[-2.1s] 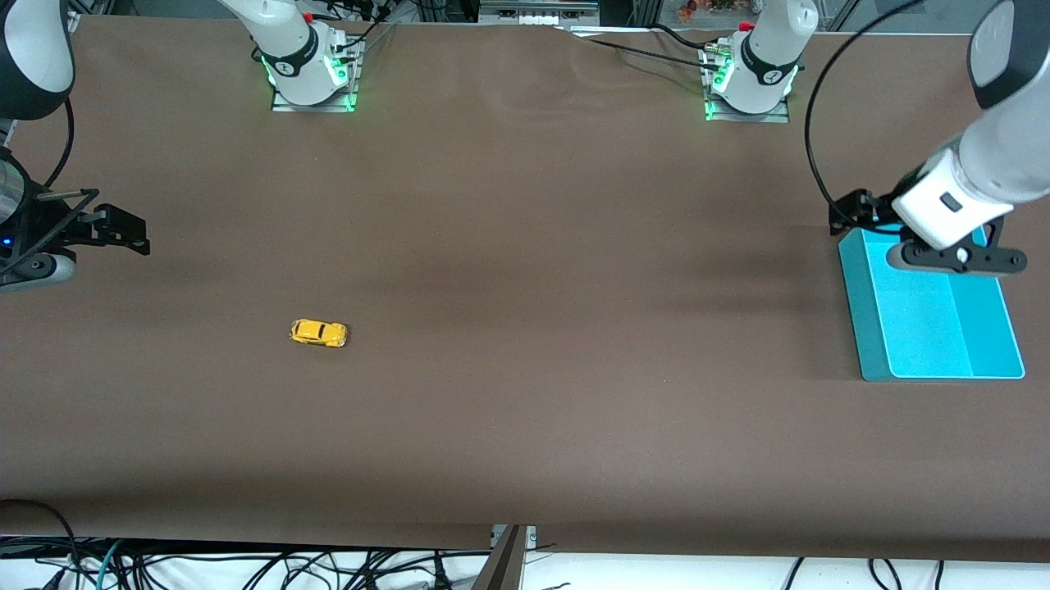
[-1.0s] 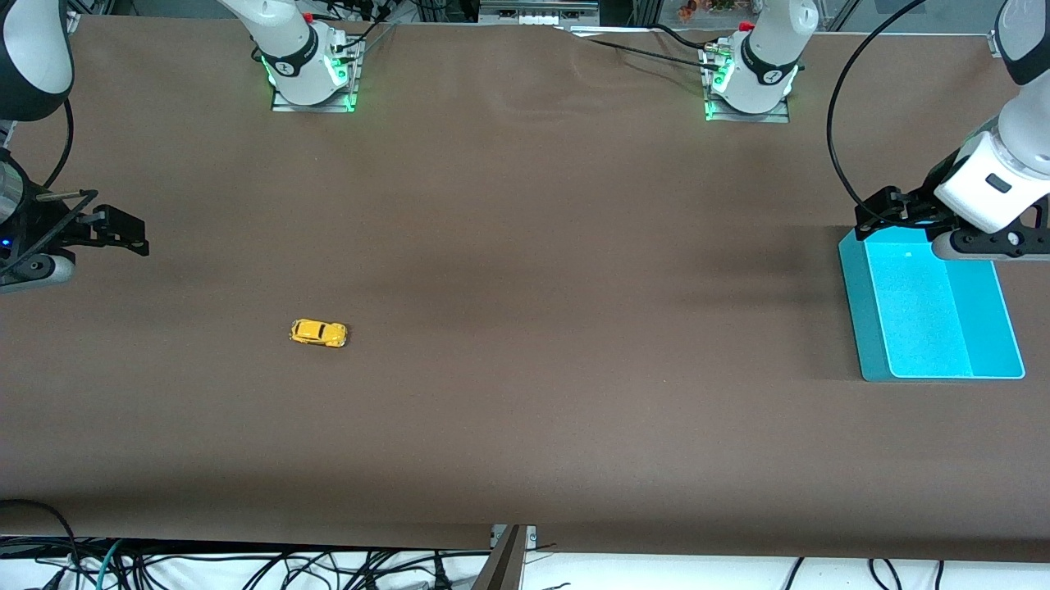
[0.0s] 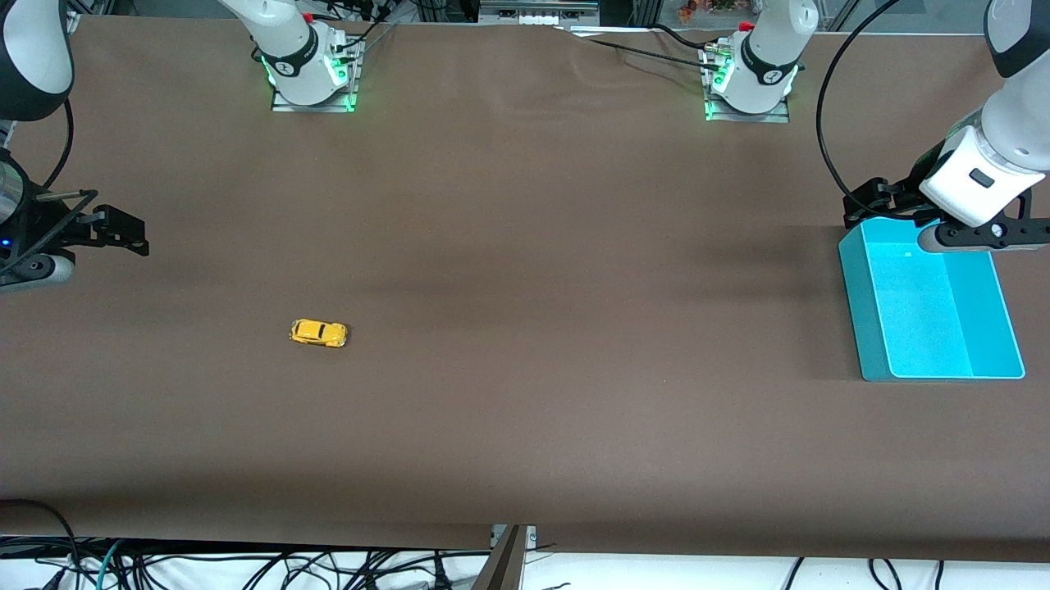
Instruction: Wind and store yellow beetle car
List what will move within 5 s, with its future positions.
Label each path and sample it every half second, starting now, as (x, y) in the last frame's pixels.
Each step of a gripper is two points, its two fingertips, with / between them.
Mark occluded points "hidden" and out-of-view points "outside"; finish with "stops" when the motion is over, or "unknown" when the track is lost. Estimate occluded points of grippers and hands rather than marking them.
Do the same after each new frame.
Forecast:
yellow toy beetle car: (320, 333) (320, 333) (320, 333) (320, 333) (320, 333) (320, 333) (320, 333) (320, 333) (319, 333) (311, 334) (289, 334)
robot's right gripper: (76, 261)/(143, 250) (76, 261)/(143, 250) (115, 268)/(178, 254) (224, 293)/(272, 264) (272, 338)/(298, 297) (291, 347)/(307, 306) (298, 348)/(310, 307) (301, 349)/(310, 309) (306, 341)/(309, 322) (304, 341)/(306, 322) (276, 343)/(278, 324)

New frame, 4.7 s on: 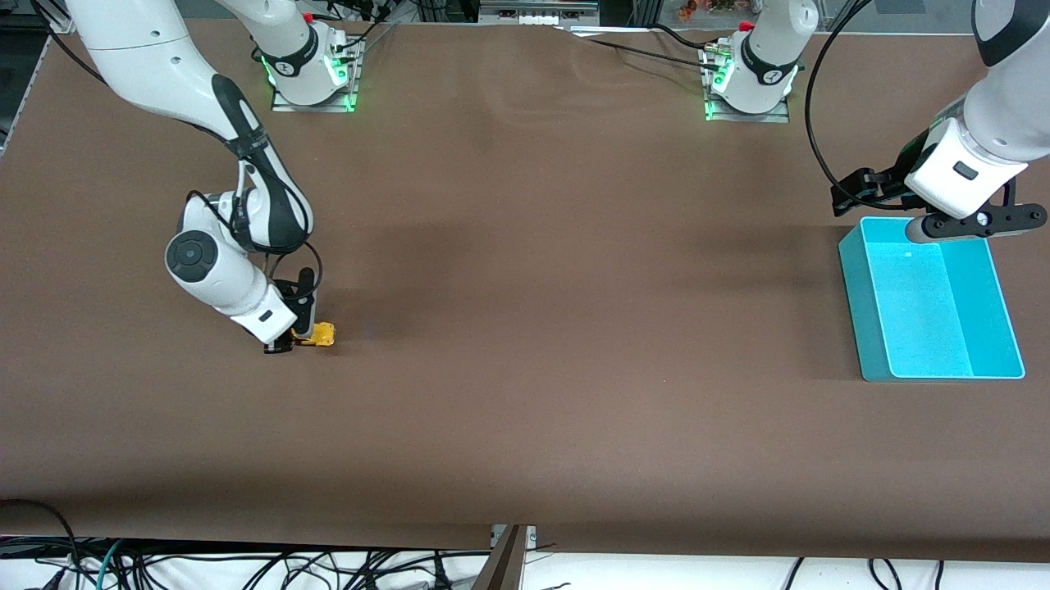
yellow toy beetle car: (307, 334) (278, 334) (256, 334) (299, 333) (442, 334) (631, 334) (777, 333) (810, 333) (825, 333) stops
robot's left gripper: (838, 209)/(901, 203) (841, 209)/(904, 203) (846, 210)/(908, 203) (846, 211)/(908, 204) (844, 209)/(906, 202) (839, 208)/(901, 202) (839, 208)/(902, 202) (861, 212)/(923, 203) (857, 228)/(916, 225) (808, 291)/(856, 308) (815, 293)/(849, 330)
robot's right gripper: (294, 342)/(297, 323) (263, 343)/(266, 324) (241, 342)/(243, 324) (247, 352)/(250, 318) (240, 376)/(243, 332) (228, 387)/(244, 338) (205, 391)/(244, 346) (191, 378)/(243, 343) (164, 317)/(223, 295) (66, 282)/(135, 267) (80, 271)/(147, 259)

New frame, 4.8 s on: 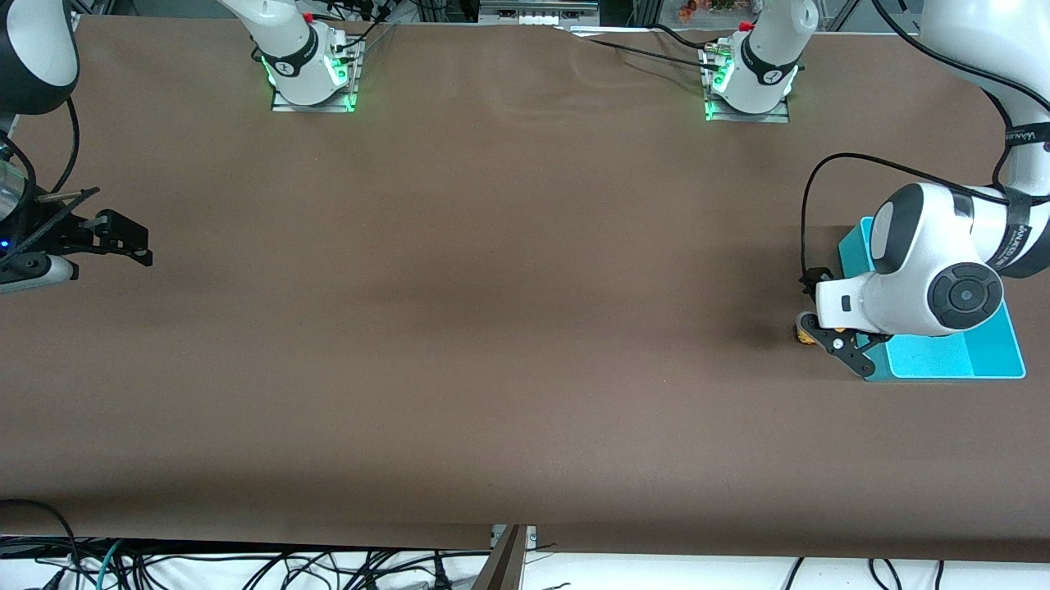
yellow toy beetle car: (825, 333) (825, 333) (825, 333) (824, 333) (824, 333) (835, 316) (855, 298) (943, 277) (931, 293) (915, 293) (914, 291)
robot's left gripper: (810, 289)/(850, 323) (835, 303)/(857, 345) (830, 308)/(844, 349) (823, 311)/(836, 351) (824, 322)/(830, 342) (803, 310)/(809, 331) (860, 279)/(866, 302) (949, 263)/(954, 286) (930, 285)/(934, 306) (923, 278)/(930, 305) (931, 269)/(940, 313)

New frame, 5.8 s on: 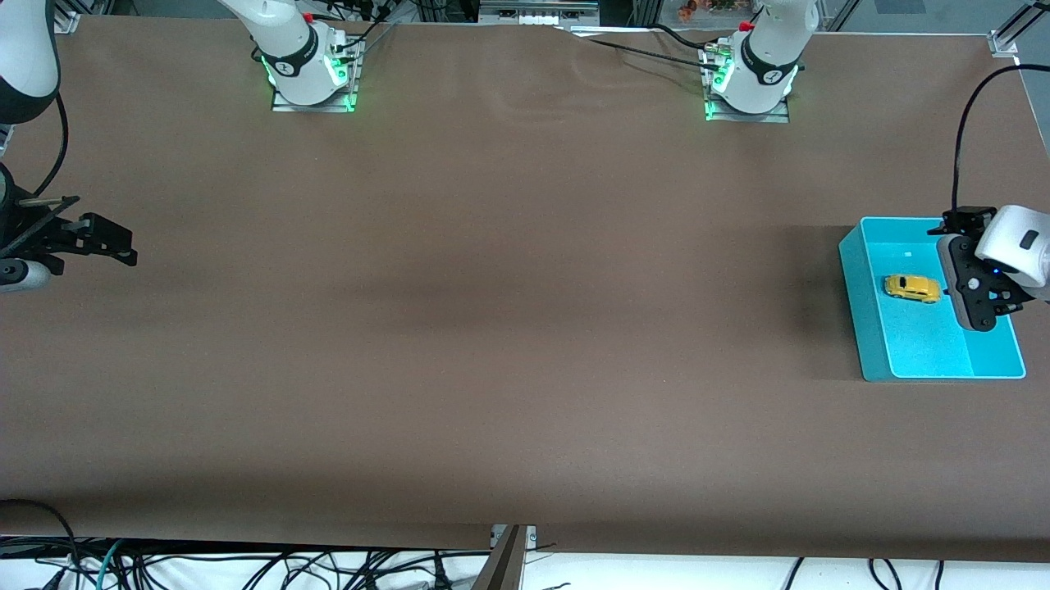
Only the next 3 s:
robot's left gripper: (936, 234)/(951, 287) (847, 217)/(873, 269) (792, 197)/(833, 242) (791, 192)/(846, 229) (839, 198)/(905, 214) (834, 179)/(899, 182) (858, 193)/(923, 192)

